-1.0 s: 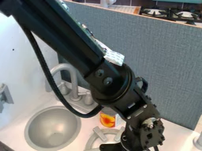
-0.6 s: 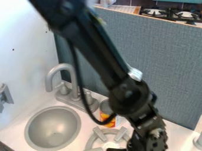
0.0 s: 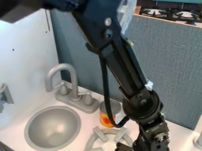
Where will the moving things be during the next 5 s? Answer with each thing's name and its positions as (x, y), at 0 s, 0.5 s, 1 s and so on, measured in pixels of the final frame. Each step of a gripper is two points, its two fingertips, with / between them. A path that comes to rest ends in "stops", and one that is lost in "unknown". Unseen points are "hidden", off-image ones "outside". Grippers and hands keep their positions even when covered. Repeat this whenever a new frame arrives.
yellow cheese wedge: hidden hidden hidden hidden hidden (117, 139) (112, 139) (107, 140) (109, 143) (109, 143) (112, 146)
black robot gripper: outside outside outside outside outside (107, 139)/(125, 144) (102, 140)/(120, 144) (96, 141)/(116, 144) (98, 144)/(119, 149) (98, 142)/(121, 146) (93, 137)/(117, 138)

